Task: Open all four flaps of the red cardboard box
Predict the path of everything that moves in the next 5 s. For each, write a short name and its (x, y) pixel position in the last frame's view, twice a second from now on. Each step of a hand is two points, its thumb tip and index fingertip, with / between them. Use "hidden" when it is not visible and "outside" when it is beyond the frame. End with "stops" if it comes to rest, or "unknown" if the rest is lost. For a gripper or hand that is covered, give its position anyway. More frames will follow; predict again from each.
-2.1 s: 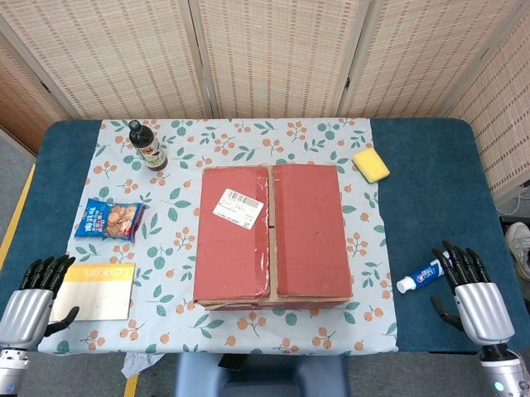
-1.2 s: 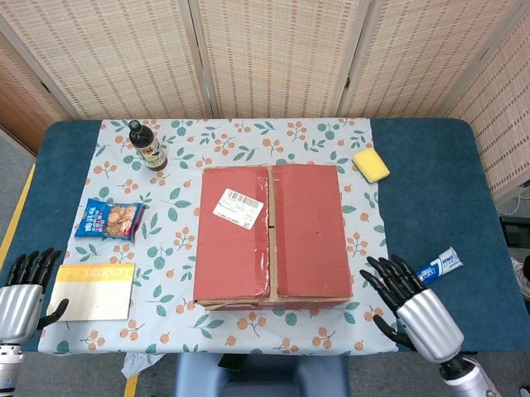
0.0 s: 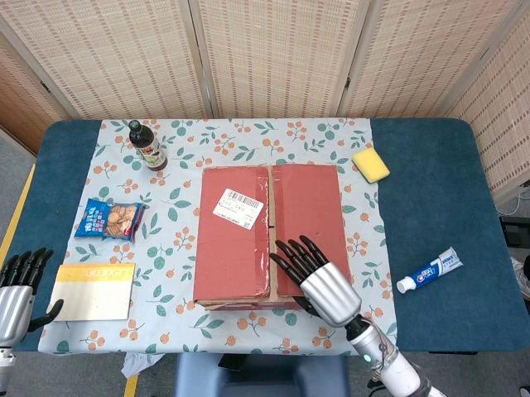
red cardboard box: (272, 236) (272, 234) (278, 234) (285, 236) stops
left robot hand: (61, 301)/(52, 252) (61, 302)/(53, 252) (63, 302)/(55, 252) (71, 302)/(65, 253) (95, 303)/(97, 254) (131, 291)/(139, 240) (165, 263)/(169, 209) (200, 283)/(213, 226) (218, 302)/(237, 247) (225, 303)/(245, 249) (226, 301)/(245, 248)
right robot hand: (295, 297)/(271, 255) (301, 291)/(279, 241) (358, 292)/(352, 241) (432, 298)/(445, 251) (458, 304)/(475, 258) (469, 303)/(489, 257) (493, 303)/(527, 260) (495, 301)/(528, 259) (490, 300)/(524, 256) stops

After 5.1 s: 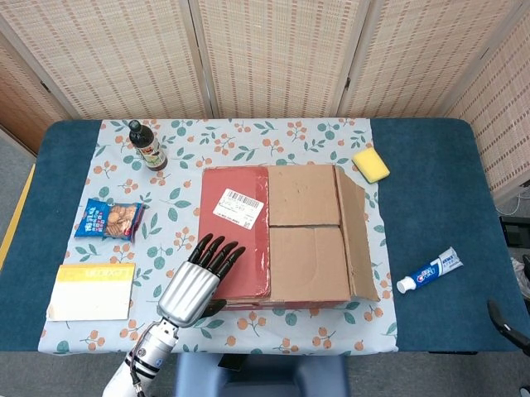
red cardboard box: (282, 236) (282, 236) (282, 236) (282, 236) (281, 234) (271, 230) (265, 232) stops
left robot hand: (225, 301)/(244, 248) (225, 301)/(243, 250) (227, 301)/(243, 251) (230, 299)/(245, 248) (215, 290)/(223, 242) (189, 278)/(189, 234) (169, 270)/(164, 226) (148, 277)/(140, 229) (116, 287)/(106, 238) (82, 294)/(68, 246) (68, 294)/(50, 246)
right robot hand: (490, 301)/(524, 256) (490, 302)/(523, 257) (490, 302)/(523, 257) (490, 302)/(524, 257) (490, 302)/(523, 257) (488, 301)/(520, 256) (486, 301)/(518, 256) (473, 297)/(498, 251) (413, 266)/(421, 219) (332, 229)/(322, 182) (303, 225)/(290, 182)

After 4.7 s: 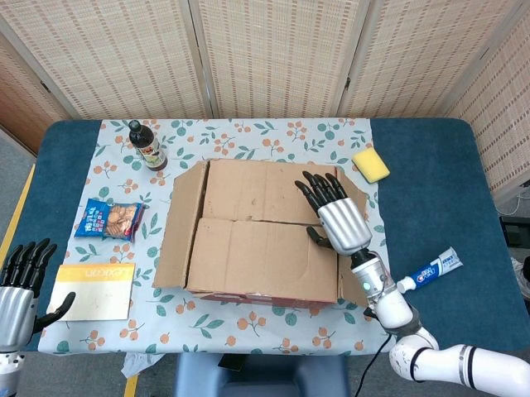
red cardboard box: (265, 233) (265, 233) (265, 233) (265, 232) (266, 224) (267, 216) (267, 210) (267, 224) stops
left robot hand: (73, 294)/(55, 246) (65, 294)/(46, 246) (57, 293)/(34, 245) (46, 288)/(21, 240) (37, 284)/(8, 237) (30, 282)/(0, 236) stops
right robot hand: (309, 228)/(296, 182) (300, 223)/(286, 183) (295, 221)/(281, 171) (301, 194)/(287, 136) (300, 155)/(295, 100) (308, 124)/(311, 69) (324, 119)/(326, 66) (322, 150)/(322, 95) (312, 188)/(310, 139) (303, 220)/(296, 174) (296, 239)/(285, 190)

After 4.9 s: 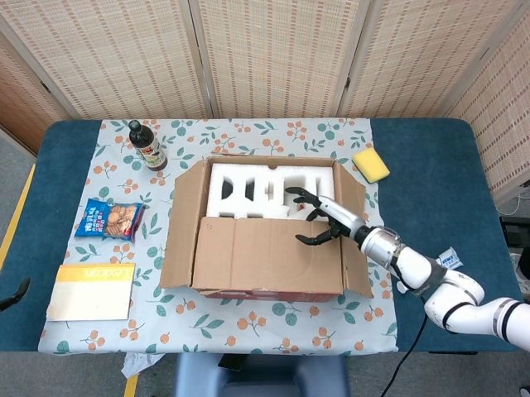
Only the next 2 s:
red cardboard box: (267, 228) (267, 228) (267, 228) (267, 250) (267, 254)
left robot hand: (28, 280)/(0, 235) (31, 280)/(3, 234) (36, 282)/(9, 234) (46, 288)/(23, 239) (56, 295)/(39, 246)
right robot hand: (296, 237)/(287, 189) (296, 247)/(281, 191) (295, 275)/(273, 208) (312, 326)/(287, 248) (360, 324)/(343, 259)

